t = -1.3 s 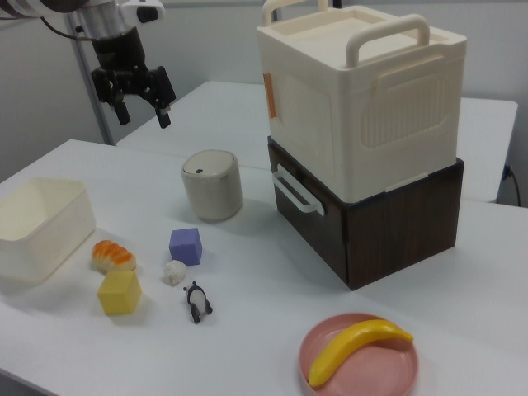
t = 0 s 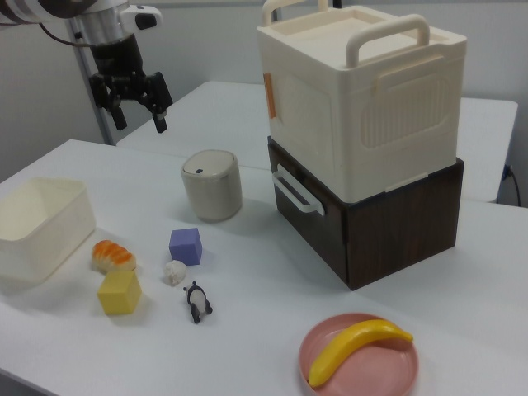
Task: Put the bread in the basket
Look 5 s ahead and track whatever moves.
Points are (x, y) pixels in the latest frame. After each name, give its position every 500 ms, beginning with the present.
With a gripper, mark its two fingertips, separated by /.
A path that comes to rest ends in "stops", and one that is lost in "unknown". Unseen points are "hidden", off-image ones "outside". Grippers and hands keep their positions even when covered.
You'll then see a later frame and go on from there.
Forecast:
gripper: (162, 132)/(125, 130) (162, 132)/(125, 130) (162, 131)/(125, 129) (161, 131)/(125, 129) (161, 130)/(124, 128) (161, 137)/(124, 136) (160, 157)/(124, 157) (153, 169)/(113, 182) (150, 177)/(114, 197) (139, 185)/(103, 204) (126, 188)/(93, 207)

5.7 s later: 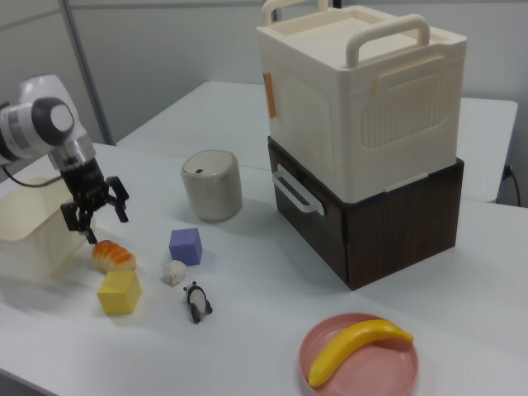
orange-topped bread roll: (113, 257) (113, 257) (113, 257) (113, 257) (113, 257) (109, 236) (105, 214) (98, 192) (58, 192) (17, 191) (12, 196)
gripper: (124, 223)/(95, 243) (129, 237)/(103, 257) (129, 240)/(104, 260) (121, 243)/(93, 263) (126, 248)/(97, 267) (131, 262)/(118, 271) (125, 251)/(119, 254) (112, 204)/(107, 207) (49, 192)/(43, 194) (26, 205)/(19, 207) (24, 205)/(11, 209)

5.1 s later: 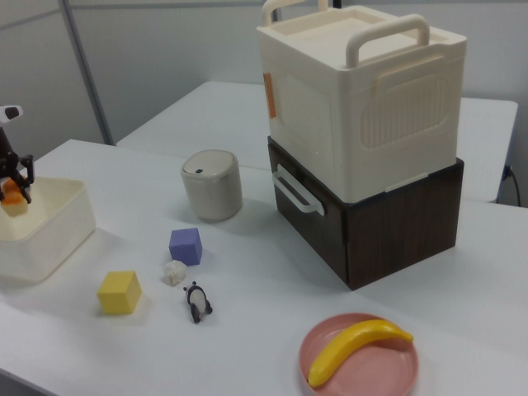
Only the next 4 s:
orange-topped bread roll: (12, 196) (14, 220) (16, 244) stops
gripper: (27, 204)/(9, 209) (37, 198)/outside (54, 191)/(14, 202) (98, 165)/(60, 174) (162, 159)/(126, 166) (185, 162)/(152, 165) (171, 148)/(141, 149) (172, 128)/(142, 127) (171, 132)/(141, 132)

